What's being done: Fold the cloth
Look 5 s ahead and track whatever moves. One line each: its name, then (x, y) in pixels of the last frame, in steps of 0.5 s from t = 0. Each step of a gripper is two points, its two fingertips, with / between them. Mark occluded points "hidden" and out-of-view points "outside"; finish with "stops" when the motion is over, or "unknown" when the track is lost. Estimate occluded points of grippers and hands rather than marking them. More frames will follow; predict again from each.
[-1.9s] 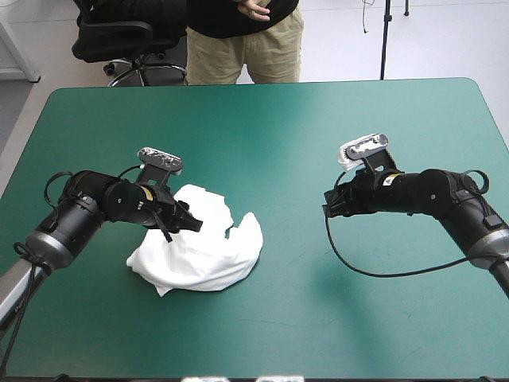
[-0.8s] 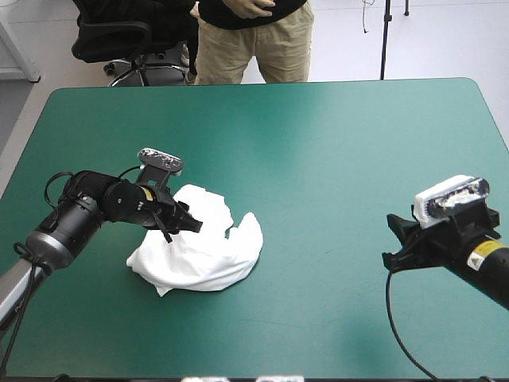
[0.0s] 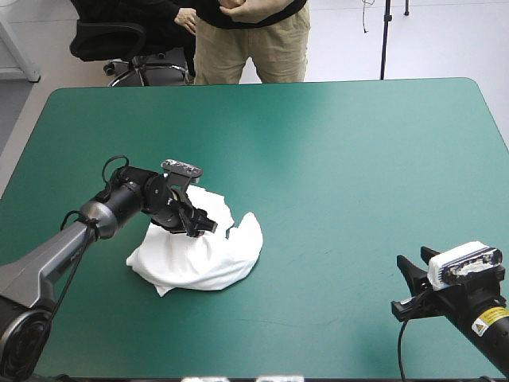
white T-shirt: (197, 245) (231, 240) (288, 245) (298, 247) stops
left gripper: (196, 237)/(206, 217) (226, 225)/(229, 220) (284, 232)/(287, 228) (286, 235)/(302, 221) (206, 209)/(225, 185) (161, 227)/(178, 203) (159, 230)/(175, 205) (164, 236)/(180, 211) (203, 237)/(215, 214) (228, 239)/(236, 220) (242, 234)/(244, 227)
right gripper: (399, 256)/(423, 247) (400, 253)/(424, 244) (402, 251)/(427, 242) (405, 247)/(430, 238) (389, 258)/(409, 252) (379, 267)/(372, 243) (361, 266)/(353, 242) (355, 258)/(352, 250) stops

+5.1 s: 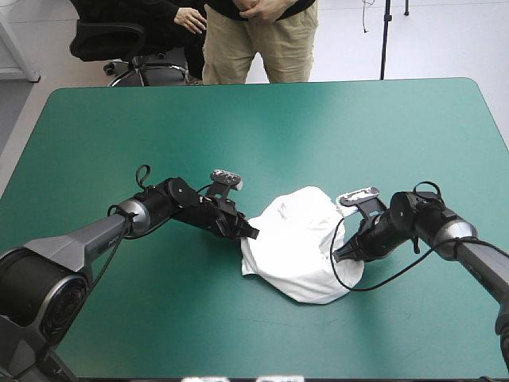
white T-shirt: (301, 247) (281, 226) (264, 185) (255, 142) (252, 141) (254, 201) (249, 218) (243, 223) (247, 220) stops
left gripper: (245, 232)/(247, 228) (223, 211)/(226, 207) (187, 155)/(190, 149) (98, 67)/(102, 60) (81, 44)/(86, 37) (167, 115)/(171, 109) (211, 137)/(214, 132) (236, 147)/(240, 141) (228, 152)/(241, 136) (201, 163)/(216, 142) (174, 236)/(190, 211)
right gripper: (354, 255)/(352, 251) (357, 220)/(357, 215) (379, 152)/(382, 146) outside outside (420, 138)/(424, 132) (398, 141)/(400, 136) (379, 146)/(378, 139) (396, 156)/(391, 137) (415, 163)/(407, 138) (435, 167)/(426, 135)

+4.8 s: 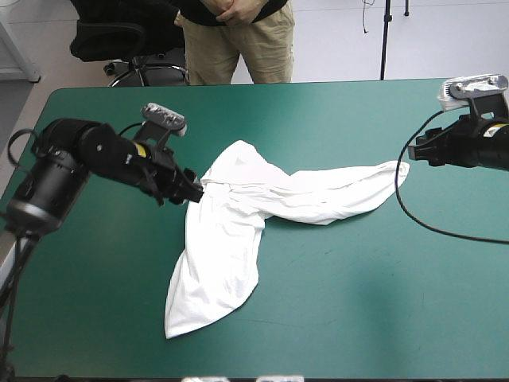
white T-shirt: (249, 220) (249, 220) (249, 220) (249, 220) (249, 220) (249, 220) (248, 220) (259, 205) (236, 161) (235, 123) (221, 183)
left gripper: (179, 201)/(195, 176) (166, 288)/(182, 263) (170, 322)/(178, 309) (177, 316)/(180, 312) (178, 316)/(181, 312) (178, 316)/(181, 312) (178, 316)/(181, 312) (156, 253)/(158, 248) (78, 126)/(81, 119) outside outside
right gripper: (433, 165)/(426, 133) (436, 169)/(425, 138) (437, 171)/(423, 141) (432, 168)/(421, 139) (418, 171)/(411, 144) (401, 177)/(396, 155) (383, 173)/(381, 168) (383, 158)/(382, 153) (422, 68)/(424, 63) outside outside

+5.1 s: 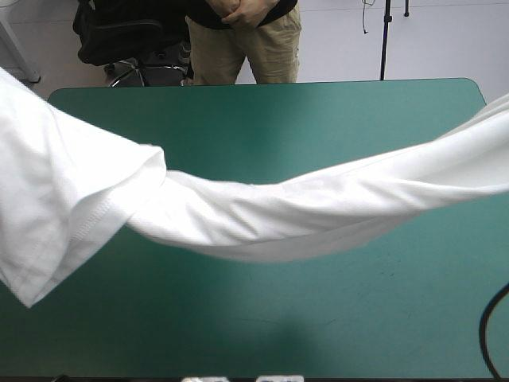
white T-shirt: (218, 199) (261, 209) (271, 215) (273, 212) (279, 209) stops
left gripper: outside (124, 116)/(128, 112) (189, 121)/(192, 118) (181, 124)/(183, 120) (166, 142)/(173, 121) (171, 161)/(181, 136) (249, 286)/(272, 267) (265, 305)/(287, 291) (280, 324)/(301, 314) (291, 312)/(296, 310) (292, 311)/(296, 309)
right gripper: outside (398, 158)/(401, 152) (381, 135)/(381, 130) (387, 133)/(386, 127) (408, 130)/(404, 106) (420, 145)/(412, 119) (432, 142)/(425, 111) (433, 148)/(425, 116) (435, 154)/(425, 122) (436, 154)/(427, 123) (418, 152)/(411, 124)

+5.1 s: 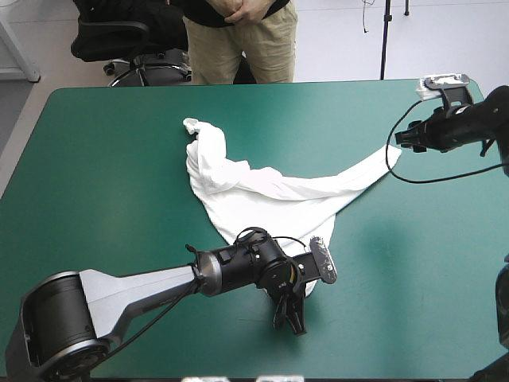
white T-shirt: (277, 209) (276, 200) (276, 190) (255, 172) (199, 141) (214, 157) (251, 171) (266, 174) (260, 181) (261, 197) (261, 198)
left gripper: (292, 311)/(296, 309) (277, 286)/(281, 283) (262, 260)/(266, 257) (253, 244)/(256, 240) outside outside outside (132, 26)/(136, 24) (160, 65)/(163, 63) (174, 97)/(179, 92) (158, 116)/(176, 98)
right gripper: (416, 151)/(410, 124) (401, 132)/(397, 113) (386, 113)/(384, 102) (377, 100)/(376, 95) outside outside outside (405, 18)/(406, 17) (366, 72)/(365, 65) (371, 102)/(366, 80) (374, 104)/(368, 79)

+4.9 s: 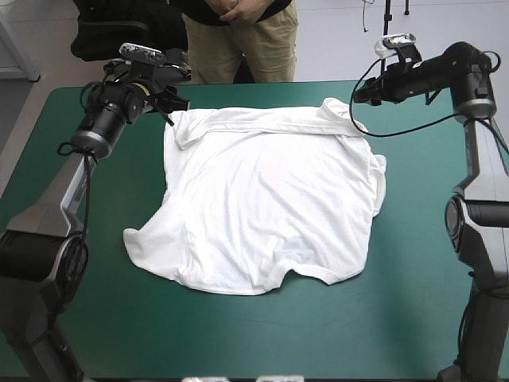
white T-shirt: (261, 198) (261, 198) (261, 198) (261, 198) (261, 198) (261, 198) (261, 198) (266, 189) (285, 158) (256, 123) (233, 97)
left gripper: (157, 110)/(176, 92) (162, 181)/(180, 160) (166, 280)/(188, 260) (172, 291)/(190, 286) (180, 279)/(184, 276) (180, 279)/(184, 276) (181, 276)/(185, 274) (183, 244)/(187, 241) (169, 152)/(173, 148) outside outside
right gripper: (371, 104)/(366, 80) (395, 115)/(387, 86) (404, 169)/(397, 136) (406, 176)/(397, 142) (400, 183)/(391, 154) (373, 194)/(370, 170) (369, 202)/(367, 193) (370, 183)/(369, 178) (378, 120)/(379, 114) (438, 56)/(440, 50) (484, 10)/(488, 2)

